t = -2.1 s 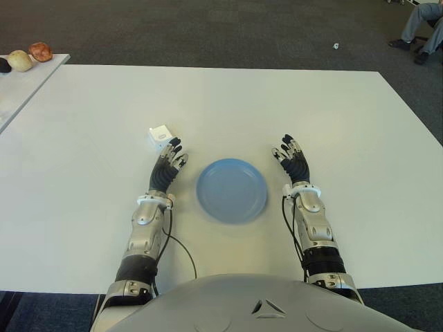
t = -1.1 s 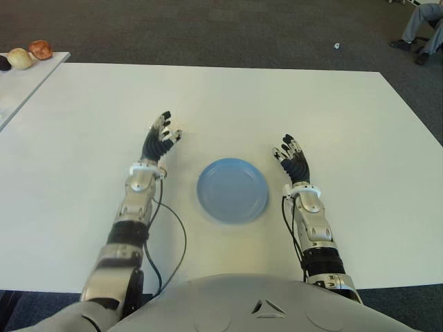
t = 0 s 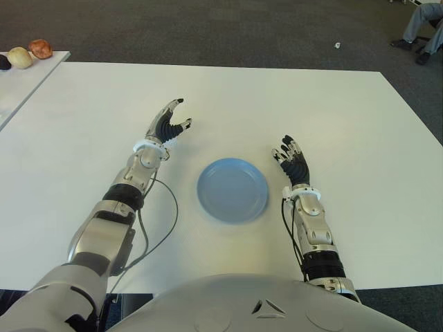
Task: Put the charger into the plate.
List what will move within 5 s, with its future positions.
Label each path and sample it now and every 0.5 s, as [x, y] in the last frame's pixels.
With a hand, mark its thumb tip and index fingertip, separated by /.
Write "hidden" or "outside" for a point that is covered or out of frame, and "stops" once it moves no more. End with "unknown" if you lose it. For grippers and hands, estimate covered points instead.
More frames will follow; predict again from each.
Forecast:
left robot hand: [190, 120]/[183, 100] [194, 136]/[190, 109] [189, 143]/[190, 115] [182, 145]/[185, 116] [176, 145]/[179, 117] [172, 145]/[173, 118] [171, 144]/[168, 119] [174, 143]/[168, 121] [177, 141]/[168, 122] [180, 139]/[169, 122] [181, 141]/[172, 124]

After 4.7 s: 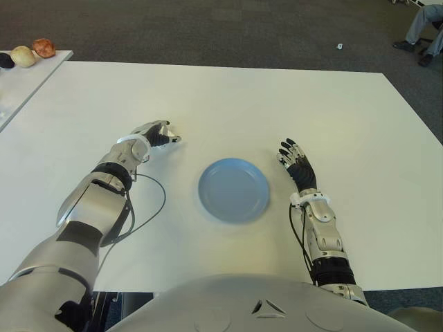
white charger: [164, 137] [167, 138] [169, 139] [165, 141] [155, 147] [152, 148] [151, 149] hidden hidden hidden [101, 170]
left robot hand: [181, 138]/[169, 122] [181, 143]/[174, 125] [181, 147]/[179, 127] [174, 149]/[178, 130] [165, 149]/[170, 132] [165, 150]/[167, 131] [167, 151]/[166, 130] [168, 146]/[162, 132] [169, 140]/[159, 134] [169, 142]/[160, 138] [169, 147]/[163, 144]
right robot hand: [278, 154]/[287, 139] [279, 154]/[288, 139] [280, 154]/[288, 140] [281, 154]/[288, 139] [283, 152]/[290, 136] [284, 151]/[292, 135] stops

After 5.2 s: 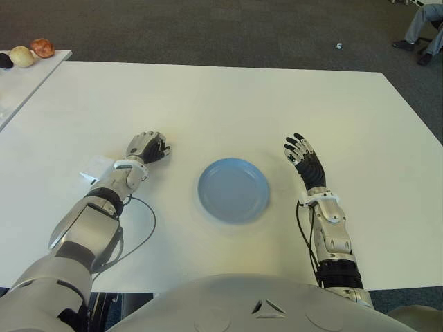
left robot hand: [169, 147]/[163, 144] [175, 153]/[171, 143] [187, 152]/[186, 128] [198, 144]/[199, 119] [196, 142]/[198, 114] [172, 139]/[173, 106] [130, 134]/[126, 95] [91, 131]/[79, 90] [77, 142]/[64, 100] [93, 166]/[82, 127] [117, 180]/[109, 143]
right robot hand: [287, 150]/[295, 133] [285, 151]/[294, 134] [283, 153]/[291, 136] [282, 154]/[289, 138] stops

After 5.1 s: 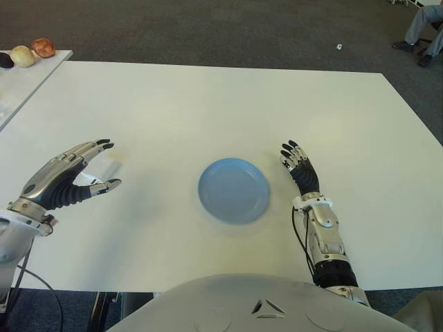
white charger: [100, 171] [100, 171] [100, 171] [99, 171] [98, 171] [99, 171] [101, 172] [106, 173] [107, 173] [107, 180] [107, 185]
left robot hand: [121, 181]/[113, 145] [126, 184]/[115, 148] [125, 182]/[114, 150] [123, 180]/[108, 151] [122, 177]/[106, 150] [123, 176]/[107, 149] [125, 175]/[108, 148] [129, 173]/[113, 147] [133, 173]/[118, 151] stops
right robot hand: [282, 157]/[289, 140] [281, 158]/[288, 141] [283, 157]/[290, 140] [286, 156]/[294, 139] [288, 157]/[295, 140] [288, 157]/[296, 140] [289, 157]/[297, 140] [290, 156]/[298, 139] stops

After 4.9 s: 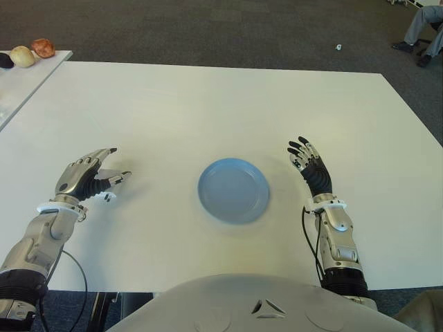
left robot hand: [131, 173]/[116, 149] [131, 178]/[117, 154] [132, 183]/[119, 158] [136, 189]/[122, 162] [151, 196]/[134, 165] [166, 185]/[138, 155] [182, 178]/[152, 145] [190, 179]/[167, 143] [191, 182]/[171, 145] [191, 187]/[176, 148] [174, 185]/[154, 144]

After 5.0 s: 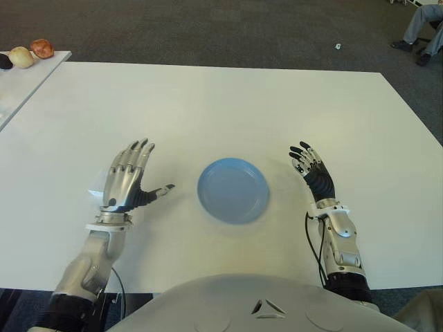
white charger: [107, 186] [107, 186] [107, 186] [107, 186] [108, 185] [113, 183] [119, 178] [121, 176] [120, 176] [113, 176] [112, 176]
left robot hand: [174, 185]/[154, 144] [150, 191]/[125, 150] [139, 192]/[113, 151] [133, 198]/[107, 158] [143, 192]/[118, 160] [155, 188]/[131, 157] [162, 179]/[139, 151] [166, 176]/[143, 149] [162, 175]/[138, 148] [145, 172]/[118, 145] [134, 175]/[106, 148]

